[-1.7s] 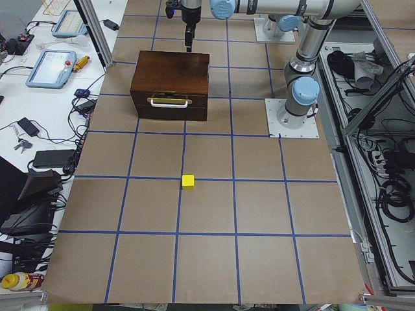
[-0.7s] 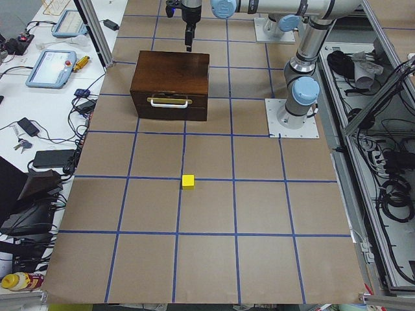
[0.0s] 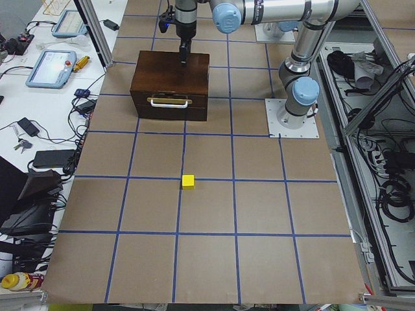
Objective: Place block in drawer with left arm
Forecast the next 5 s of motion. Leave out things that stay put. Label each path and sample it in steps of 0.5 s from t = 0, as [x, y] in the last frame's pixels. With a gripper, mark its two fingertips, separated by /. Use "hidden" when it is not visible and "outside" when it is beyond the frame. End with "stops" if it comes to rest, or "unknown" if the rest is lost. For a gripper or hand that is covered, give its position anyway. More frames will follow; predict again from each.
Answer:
robot's left gripper: [185, 67]/[188, 53] [184, 96]/[187, 81] [183, 121]/[184, 104] [175, 135]/[177, 117] [169, 131]/[171, 112] [167, 124]/[169, 106] [165, 120]/[168, 102] [165, 120]/[167, 102] [165, 121]/[167, 104] [166, 123]/[168, 106] [167, 128]/[169, 110]

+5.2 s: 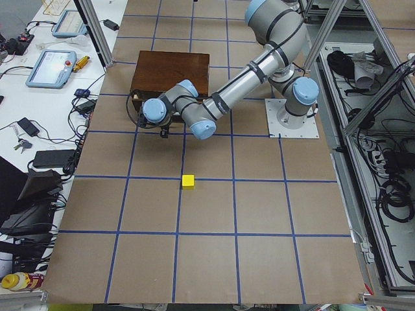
wooden drawer with white handle: [170, 98] [169, 104] [169, 109] [169, 113] stops
robot's left gripper: [168, 132]/[169, 114] [171, 142]/[171, 124] [172, 149]/[172, 130] [172, 149]/[172, 130] [175, 138]/[175, 118] [192, 116]/[192, 96] [196, 96]/[193, 77] [189, 67]/[186, 52] [186, 57]/[185, 44] stops

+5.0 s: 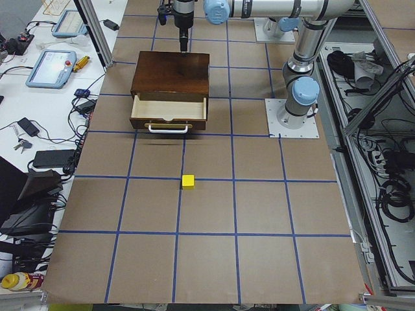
yellow block: [188, 182] [188, 182] [188, 182] [188, 182] [188, 182] [188, 182] [188, 182] [188, 182] [188, 182] [187, 181] [187, 171]
robot's left gripper: [184, 57]/[184, 44] [179, 76]/[181, 62] [180, 110]/[188, 94] [186, 136]/[201, 121] [186, 158]/[205, 148] [180, 172]/[201, 168] [179, 178]/[199, 178] [180, 182]/[200, 181] [182, 184]/[199, 183] [183, 184]/[194, 183] [181, 172]/[193, 172]

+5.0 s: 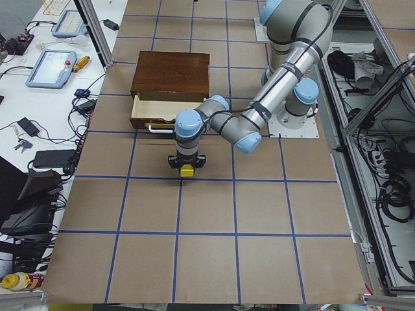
yellow block: [187, 170] [182, 148] [178, 126] [175, 107] [176, 109] stops
robot's left gripper: [181, 170]/[193, 170] [176, 142]/[188, 141] [169, 115]/[181, 115] [170, 109]/[181, 108] [172, 112]/[183, 112] [169, 108]/[186, 107] [175, 92]/[195, 90] [181, 78]/[197, 69] [183, 60]/[191, 48] [191, 51]/[193, 39] [193, 49]/[194, 37]

